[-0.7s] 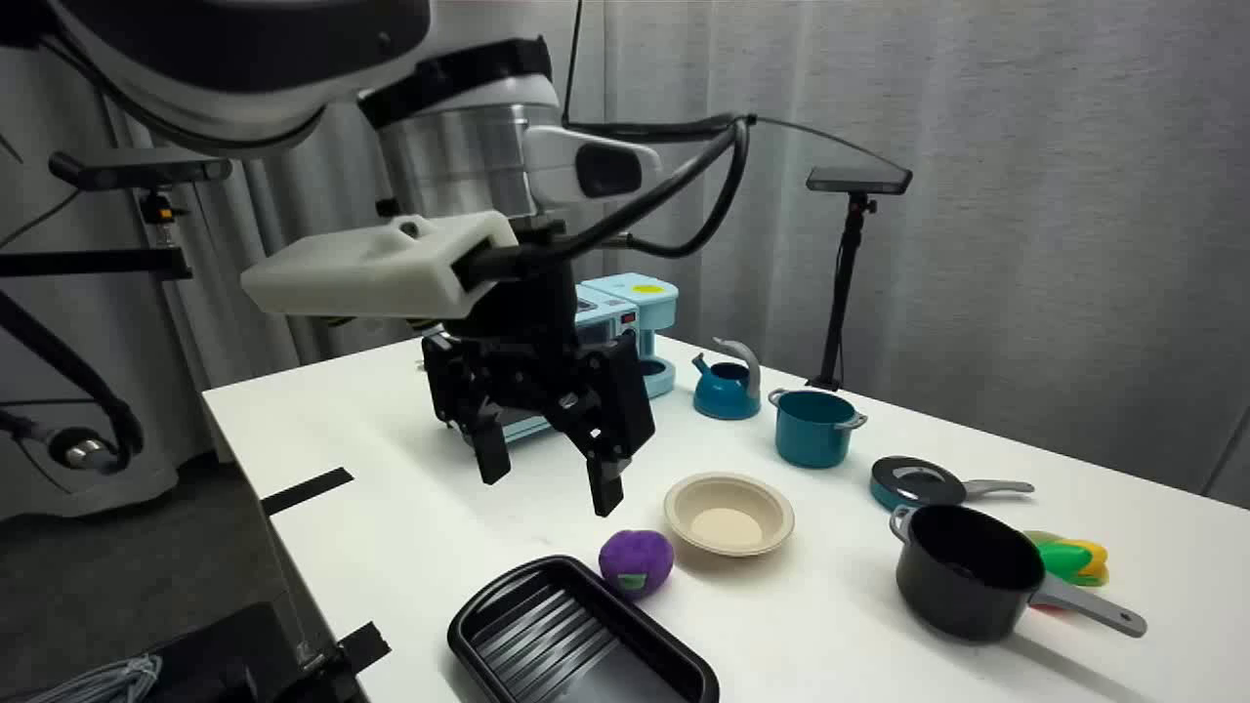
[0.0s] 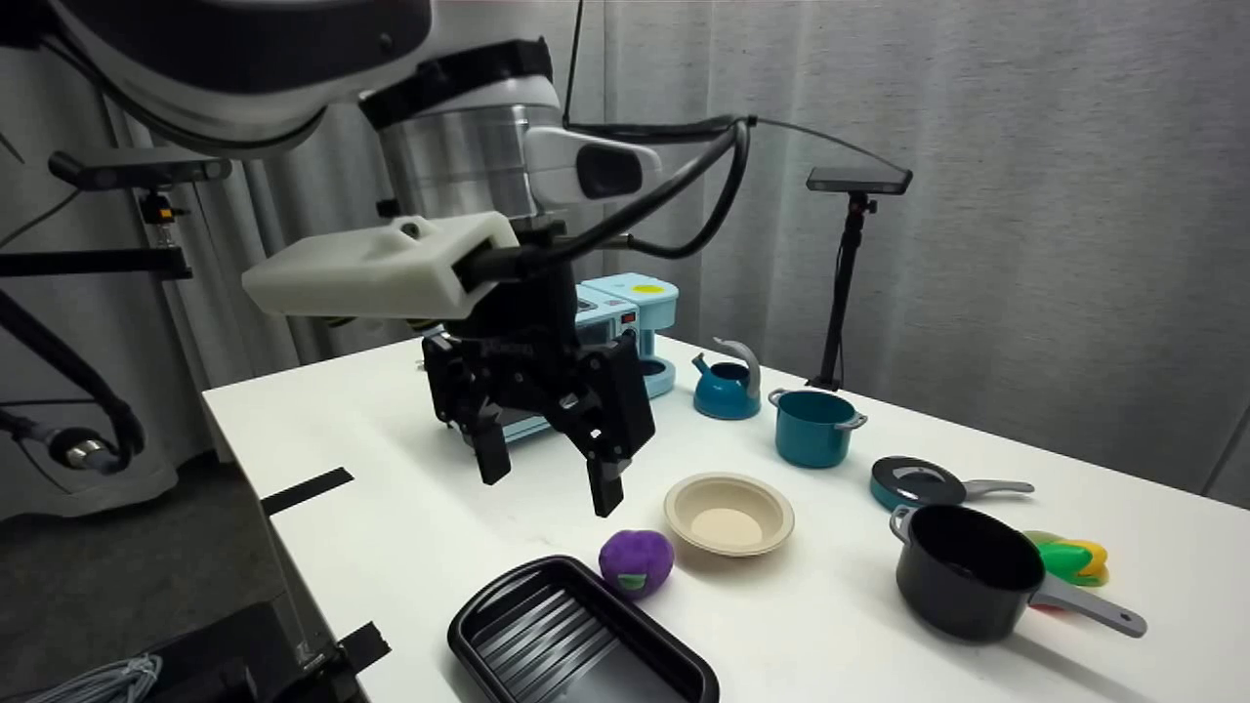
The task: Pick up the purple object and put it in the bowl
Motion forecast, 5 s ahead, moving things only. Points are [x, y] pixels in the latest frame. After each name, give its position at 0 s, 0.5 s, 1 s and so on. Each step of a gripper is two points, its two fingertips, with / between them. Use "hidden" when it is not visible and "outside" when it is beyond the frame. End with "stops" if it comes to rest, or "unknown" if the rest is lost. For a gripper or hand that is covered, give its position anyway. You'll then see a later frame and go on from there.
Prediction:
purple plush toy: [635, 562] [635, 562] [635, 562] [635, 562] [635, 562] [639, 560] [647, 553] [682, 511] [717, 469] [738, 458] [732, 508]
black robot gripper: [494, 476]/[607, 510] [519, 479]/[627, 512] [543, 482]/[645, 515] [562, 490]/[647, 525] [581, 501]/[649, 536] [605, 527]/[655, 559] [630, 543]/[665, 572] [667, 504]/[697, 530] [704, 464]/[730, 487] [727, 455]/[750, 476] [723, 506]/[744, 527]

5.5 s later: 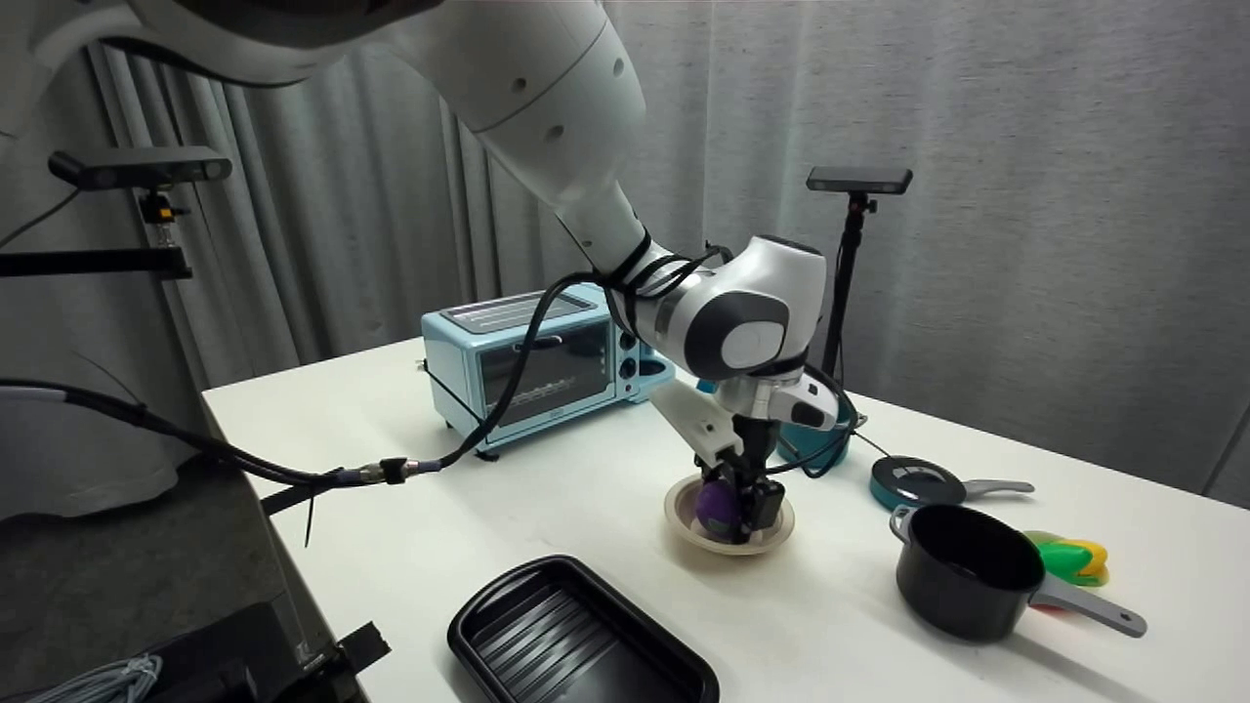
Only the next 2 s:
black robot gripper: [713, 506]/[748, 535] [706, 497]/[754, 537] [714, 486]/[759, 531] [721, 476]/[766, 521] [721, 476]/[766, 521]

